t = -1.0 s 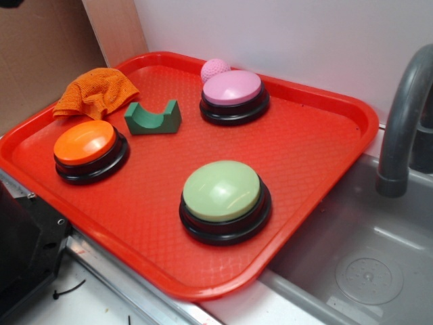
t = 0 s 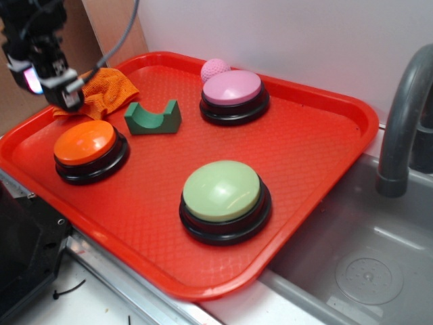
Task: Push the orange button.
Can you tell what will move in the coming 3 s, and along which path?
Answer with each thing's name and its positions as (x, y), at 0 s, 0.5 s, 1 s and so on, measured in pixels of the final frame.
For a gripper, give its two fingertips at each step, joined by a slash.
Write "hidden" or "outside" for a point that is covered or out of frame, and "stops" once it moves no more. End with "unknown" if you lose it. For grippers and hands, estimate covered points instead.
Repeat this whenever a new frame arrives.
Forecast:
robot's right gripper: (49, 92)/(77, 106) (70, 128)/(97, 148) (75, 131)/(102, 152) (62, 122)/(91, 141) (46, 104)/(76, 122) (26, 87)/(60, 106) (14, 78)/(49, 96)

